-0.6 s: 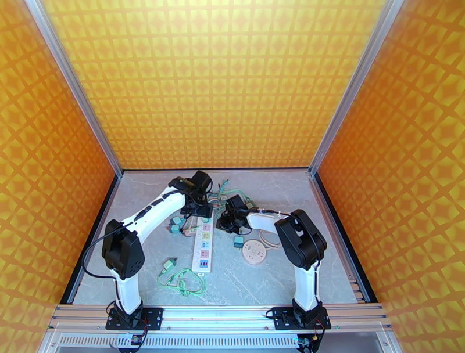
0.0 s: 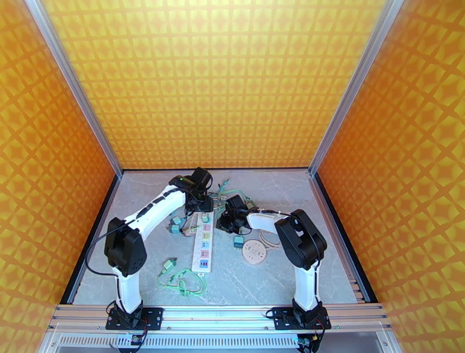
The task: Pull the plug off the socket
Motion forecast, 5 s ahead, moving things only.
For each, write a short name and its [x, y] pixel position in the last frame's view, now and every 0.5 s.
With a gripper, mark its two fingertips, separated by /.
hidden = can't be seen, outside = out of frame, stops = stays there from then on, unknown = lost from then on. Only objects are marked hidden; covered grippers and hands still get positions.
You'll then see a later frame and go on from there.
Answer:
green plug: [206, 218] [206, 218] [206, 218] [206, 217] [208, 215] [208, 215] [208, 215] [208, 215] [208, 214] [206, 213] [190, 213]
left gripper: [196, 214]/[211, 216] [196, 218]/[208, 219] [196, 220]/[207, 221] [199, 218]/[209, 219] [202, 215]/[212, 216] [203, 215]/[213, 215] [203, 215]/[212, 216] [204, 215]/[212, 215] [204, 214]/[213, 215] [201, 212]/[210, 213] [186, 213]/[194, 213]
right gripper: [217, 228]/[218, 223] [217, 228]/[218, 223] [217, 228]/[218, 223] [217, 228]/[218, 223] [217, 228]/[218, 223] [217, 228]/[218, 223] [217, 225]/[218, 220] [215, 219]/[217, 215] [214, 219]/[216, 214] [216, 220]/[217, 216] [223, 217]/[231, 211]

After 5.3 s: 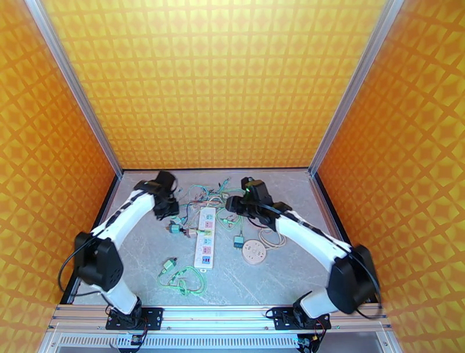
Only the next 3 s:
green plug: [173, 216] [154, 232] [160, 230] stops
left gripper: [169, 217]/[177, 216] [151, 230]/[157, 234] [157, 226]/[163, 231] [134, 202]/[155, 211] [126, 214]/[152, 215] [124, 219]/[153, 216] [128, 217]/[157, 214]
right gripper: [228, 208]/[246, 200] [246, 216]/[272, 208] [257, 221]/[285, 216] [269, 224]/[302, 224] [268, 219]/[300, 220] [269, 215]/[299, 216] [271, 213]/[300, 214]

